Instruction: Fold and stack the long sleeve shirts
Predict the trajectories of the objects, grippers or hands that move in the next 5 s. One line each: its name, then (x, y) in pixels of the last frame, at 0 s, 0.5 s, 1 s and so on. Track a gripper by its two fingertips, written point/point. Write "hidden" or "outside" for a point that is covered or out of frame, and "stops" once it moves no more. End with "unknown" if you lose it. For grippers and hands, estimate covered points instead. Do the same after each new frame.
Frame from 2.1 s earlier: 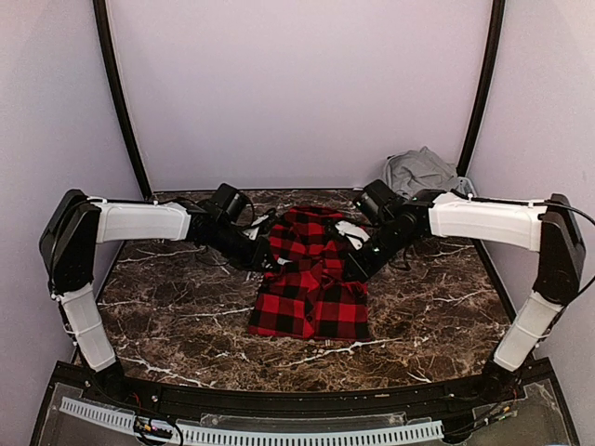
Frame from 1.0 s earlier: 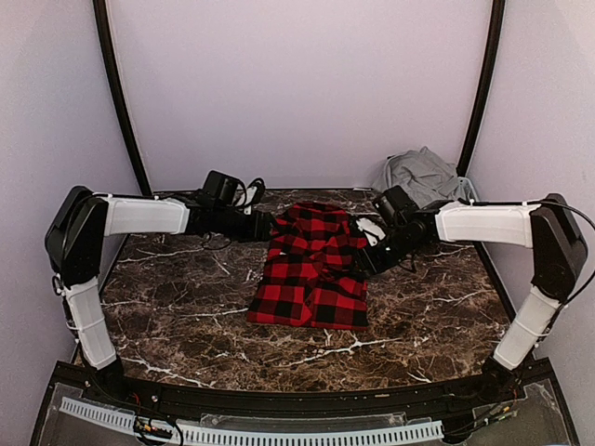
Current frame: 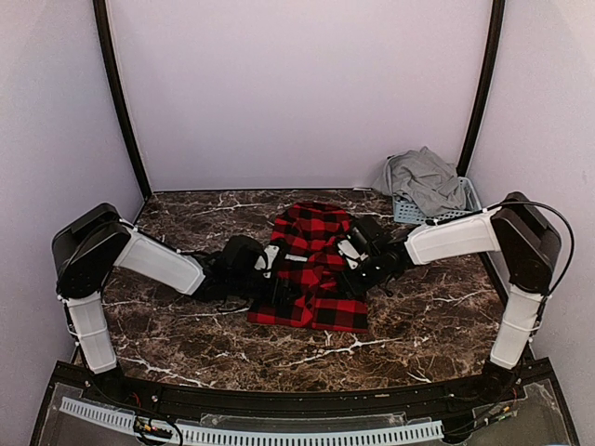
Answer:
red and black plaid shirt: (311, 267) (311, 269) (312, 270) (315, 275) (316, 280) (316, 282) (316, 282) (317, 284) (326, 307) (332, 313) (336, 316)
left gripper: (295, 304)/(298, 290) (290, 310)/(295, 297) (276, 320)/(281, 308) (264, 338)/(270, 324) (254, 347)/(263, 330) (251, 340)/(266, 319) (251, 338)/(267, 319) (251, 344)/(268, 327) (261, 373)/(270, 366) (263, 383)/(270, 376) (285, 379)/(291, 373)
right gripper: (337, 285)/(347, 295) (345, 287)/(354, 299) (342, 313)/(352, 325) (339, 334)/(348, 346) (341, 354)/(353, 366) (336, 362)/(354, 375) (334, 357)/(352, 370) (337, 349)/(352, 360) (360, 373)/(372, 382) (361, 377)/(371, 384) (361, 381)/(370, 387)

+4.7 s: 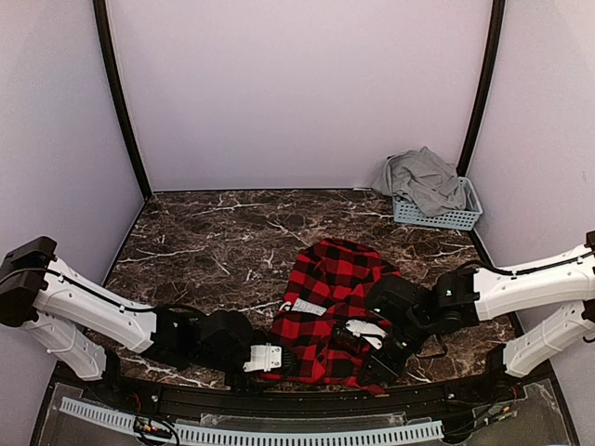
red and black plaid shirt: (335, 316) (332, 321) (315, 336) (300, 340) (301, 339) (299, 339) (295, 328) (290, 310) (285, 303) (284, 298) (283, 297)
left gripper: (264, 387)/(270, 381) (284, 380)/(289, 374) (265, 379)/(270, 373) (260, 351)/(265, 346) (262, 342)/(266, 338) (258, 343)/(262, 338) (253, 328)/(257, 324) (249, 302)/(253, 297) (245, 291)/(249, 287) (244, 285)/(247, 281) (239, 284)/(242, 280)
right gripper: (362, 379)/(371, 385) (360, 386)/(369, 391) (354, 388)/(361, 392) (340, 362)/(346, 366) (337, 350)/(342, 355) (337, 349)/(342, 353) (332, 329)/(337, 333) (324, 295)/(329, 300) (321, 282)/(325, 286) (317, 280)/(322, 284) (313, 273)/(318, 277)

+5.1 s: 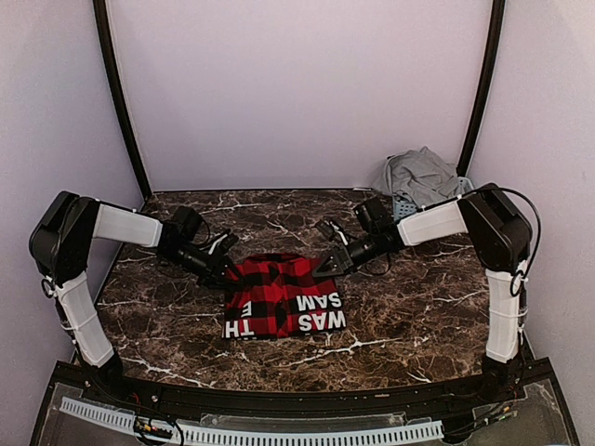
red and black plaid shirt: (283, 296) (280, 293) (278, 289) (273, 286) (268, 284) (267, 284) (267, 284) (267, 284) (273, 293) (309, 310) (327, 319)
left gripper: (238, 283)/(242, 280) (232, 283)/(236, 279) (226, 283)/(230, 278) (218, 283)/(223, 277) (213, 276)/(220, 269) (212, 262)/(221, 256) (208, 252)/(217, 245) (205, 240)/(214, 233) (209, 234)/(218, 227) (217, 246)/(235, 237) (231, 256)/(254, 245)
right gripper: (312, 272)/(317, 276) (309, 263)/(314, 267) (305, 254)/(310, 258) (308, 245)/(316, 251) (301, 247)/(312, 255) (284, 263)/(293, 272) (284, 259)/(295, 270) (266, 270)/(279, 283) (260, 299)/(273, 310) (302, 319)/(318, 329) (317, 313)/(332, 324)

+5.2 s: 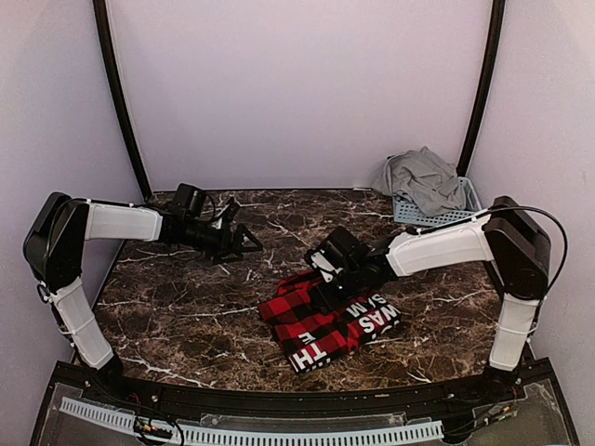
red and black plaid shirt: (327, 319) (303, 334) (303, 334) (300, 334) (300, 334) (286, 316) (221, 229) (222, 249) (246, 269) (253, 274) (253, 274)
left gripper: (241, 258)/(263, 248) (243, 263)/(265, 255) (251, 290)/(271, 281) (269, 302)/(281, 293) (282, 315)/(292, 311) (269, 300)/(278, 295) (222, 211)/(230, 204) (239, 238)/(248, 233) (283, 275)/(295, 273) (285, 289)/(300, 287) (228, 261)/(239, 251)
right gripper: (311, 299)/(324, 311) (289, 315)/(306, 325) (300, 308)/(317, 319) (315, 327)/(331, 337) (312, 327)/(328, 337) (321, 323)/(337, 333) (349, 286)/(367, 300) (354, 291)/(372, 303) (362, 294)/(378, 307) (359, 294)/(377, 307) (349, 300)/(368, 312)

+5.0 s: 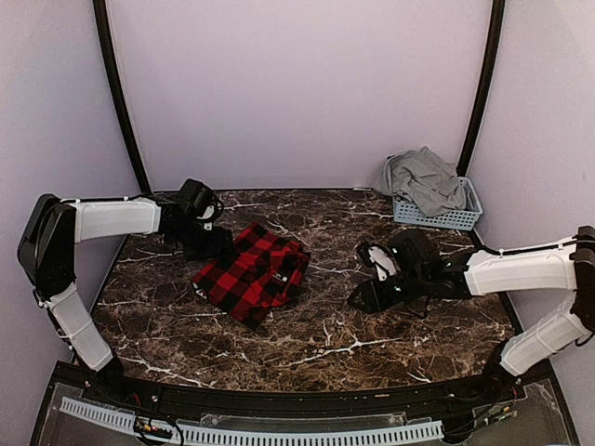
red and black plaid shirt: (253, 274) (257, 275) (302, 277) (315, 272) (312, 271) (291, 268) (281, 267) stops
left gripper: (223, 258)/(233, 248) (214, 280)/(223, 269) (308, 328)/(318, 320) (313, 324)/(328, 315) (273, 286)/(279, 269) (245, 264)/(247, 248) (232, 259)/(234, 242) (222, 251)/(222, 231) (199, 228)/(200, 203) (181, 219)/(186, 189) (180, 221)/(185, 190)
right gripper: (349, 300)/(367, 312) (349, 299)/(367, 311) (361, 287)/(375, 301) (365, 281)/(373, 297) (352, 276)/(358, 291) (322, 264)/(329, 278) (317, 258)/(323, 273) (350, 240)/(353, 260) (397, 197)/(400, 222) (418, 189)/(423, 216) (418, 196)/(425, 223)

